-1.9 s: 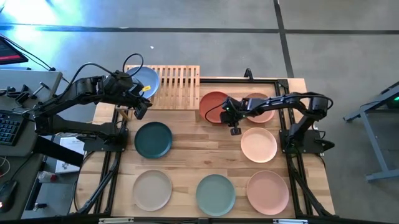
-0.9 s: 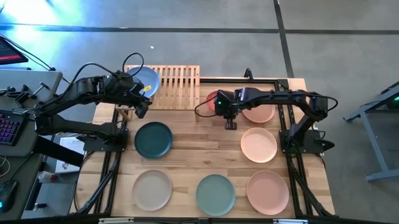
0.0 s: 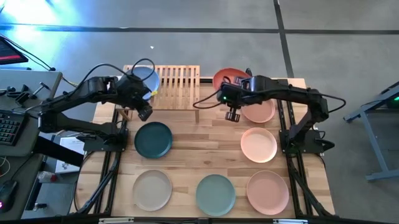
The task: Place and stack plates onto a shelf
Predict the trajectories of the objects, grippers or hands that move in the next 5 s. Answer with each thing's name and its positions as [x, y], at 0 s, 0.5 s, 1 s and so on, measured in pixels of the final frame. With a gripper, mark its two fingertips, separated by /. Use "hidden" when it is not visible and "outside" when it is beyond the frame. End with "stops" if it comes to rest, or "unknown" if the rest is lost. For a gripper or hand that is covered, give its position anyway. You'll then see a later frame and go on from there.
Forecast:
red plate: [233, 85] [221, 99] [209, 111] [203, 117] [202, 115] [200, 112] [195, 111] [191, 111] [186, 110] [174, 97] [157, 80]
robot's left gripper: [149, 105]/[151, 107] [154, 111]/[156, 113] [161, 112]/[163, 112] [170, 110]/[173, 110] [177, 109]/[180, 109] [178, 109]/[181, 110] [179, 109]/[180, 109] [179, 109]/[180, 109] [173, 109]/[173, 109] [155, 98]/[155, 98] [136, 84]/[137, 84]
robot's right gripper: [229, 101]/[229, 101] [223, 119]/[223, 119] [218, 132]/[218, 132] [216, 134]/[216, 134] [216, 131]/[216, 131] [213, 128]/[213, 128] [210, 127]/[210, 127] [210, 125]/[210, 125] [215, 125]/[213, 121] [218, 126]/[215, 121] [219, 127]/[217, 122]

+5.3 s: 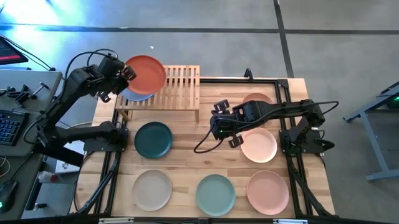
red plate: [145, 75] [138, 79] [140, 79] [140, 79] [142, 81] stops
robot's left gripper: [127, 85]/[128, 85] [119, 88]/[120, 88] [122, 88]/[123, 88] [121, 88]/[122, 87] [123, 90]/[126, 88] [122, 96]/[125, 94] [122, 95]/[126, 93] [137, 101]/[139, 100] [148, 110]/[150, 111] [151, 117]/[152, 120] [151, 120]/[152, 123]
robot's right gripper: [221, 128]/[219, 123] [221, 130]/[219, 124] [221, 130]/[219, 124] [221, 130]/[219, 124] [221, 130]/[219, 124] [221, 130]/[219, 124] [221, 130]/[219, 124] [221, 131]/[220, 125] [234, 140]/[235, 135] [238, 159]/[241, 154] [241, 167]/[246, 165]

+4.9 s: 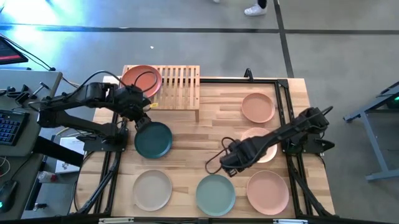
large pink plate: [267, 192] [267, 192] [267, 192] [267, 192] [266, 192] [263, 192] [261, 192] [258, 188] [242, 170] [228, 150] [220, 121]
robot's right gripper: [241, 166]/[245, 163] [244, 176]/[250, 175] [245, 188]/[251, 188] [244, 192]/[250, 191] [247, 192]/[249, 192] [248, 196]/[248, 196] [243, 197]/[243, 197] [243, 194]/[243, 194] [229, 181]/[229, 181] [220, 165]/[220, 165] [217, 136]/[217, 136]

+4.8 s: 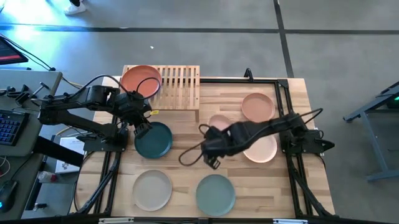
large pink plate: [221, 133] [217, 103] [206, 99] [195, 95] [190, 95] [191, 97] [191, 98] [191, 98] [190, 98] [184, 95] [172, 85]
robot's left gripper: [151, 125]/[152, 127] [151, 121]/[152, 123] [149, 121]/[152, 123] [150, 112]/[154, 113] [159, 100]/[163, 100] [166, 95]/[170, 94] [170, 97]/[174, 96] [172, 97]/[173, 97] [173, 96]/[173, 96] [166, 93]/[166, 93] [153, 81]/[153, 81]
robot's right gripper: [217, 147]/[217, 147] [216, 120]/[216, 120] [214, 106]/[214, 106] [208, 105]/[208, 105] [209, 108]/[209, 108] [209, 110]/[209, 110] [209, 110]/[209, 110] [210, 110]/[210, 110] [210, 108]/[210, 108] [210, 101]/[208, 96] [216, 90]/[214, 84]

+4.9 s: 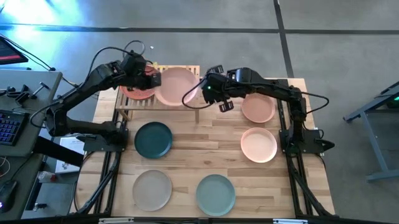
large pink plate: [176, 86] [156, 79] [143, 77] [142, 77] [143, 78] stops
robot's left gripper: [157, 85]/[157, 85] [136, 82]/[136, 82] [120, 82]/[120, 82] [121, 81]/[122, 81] [122, 82]/[122, 82] [121, 86]/[125, 84] [122, 89]/[126, 87] [116, 90]/[120, 89] [118, 90]/[122, 89] [118, 90]/[122, 89] [118, 95]/[122, 94]

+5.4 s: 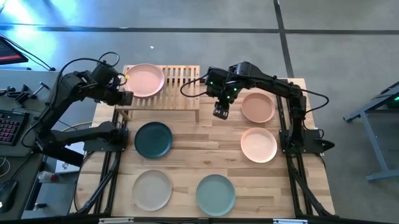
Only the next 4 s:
robot's left gripper: [126, 102]/[129, 102] [139, 108]/[141, 110] [141, 117]/[142, 119] [142, 126]/[144, 128] [147, 137]/[150, 139] [150, 153]/[152, 156] [150, 160]/[152, 164] [150, 160]/[151, 164] [146, 156]/[147, 160]
robot's right gripper: [217, 111]/[219, 105] [215, 124]/[218, 119] [212, 131]/[216, 127] [212, 129]/[216, 124] [214, 127]/[216, 121] [217, 125]/[217, 118] stops

